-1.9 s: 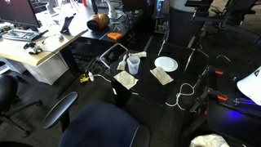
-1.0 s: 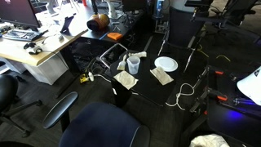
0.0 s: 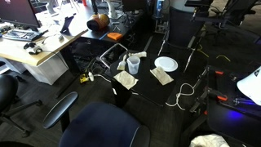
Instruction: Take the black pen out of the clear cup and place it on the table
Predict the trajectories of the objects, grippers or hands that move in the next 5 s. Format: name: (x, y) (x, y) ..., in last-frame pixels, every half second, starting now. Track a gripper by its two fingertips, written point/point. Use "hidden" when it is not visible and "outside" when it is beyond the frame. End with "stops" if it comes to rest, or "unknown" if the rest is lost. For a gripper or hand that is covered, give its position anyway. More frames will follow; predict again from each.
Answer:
gripper: outside outside/(187, 1) (171, 10)/(161, 16) (159, 20)/(149, 26) (159, 26)/(150, 33) (158, 27)/(149, 34) (150, 34)/(142, 40) (147, 42)/(142, 50) (142, 48)/(138, 56) (137, 53)/(135, 58) (134, 55)/(133, 59)

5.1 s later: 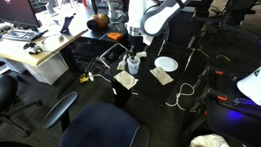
black pen: (133, 65) (133, 65) (133, 65) (132, 65) (132, 65) (131, 62) (129, 51) (132, 39) (140, 33) (146, 39) (150, 44)
gripper: (134, 55)/(132, 59) (133, 58)/(131, 61) (132, 59)/(131, 62) (131, 60)/(129, 63) (130, 61)/(129, 63) (129, 59)/(128, 60) (127, 48)/(126, 49) (130, 34)/(130, 34) (138, 27)/(137, 28) (144, 35)/(144, 36) (147, 40)/(147, 41)

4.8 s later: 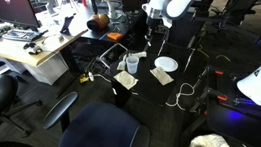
black pen: (149, 44) (150, 45) (150, 46) (150, 50) (150, 53) (150, 55) (150, 57) stops
gripper: (147, 40)/(147, 41) (147, 40)/(147, 41) (148, 42)/(148, 44) (147, 47)/(147, 48) (147, 51)/(147, 52) (148, 54)/(149, 55) (147, 54)/(148, 55) (147, 54)/(148, 55) (144, 50)/(148, 56) (142, 39)/(147, 48) (143, 36)/(147, 46)

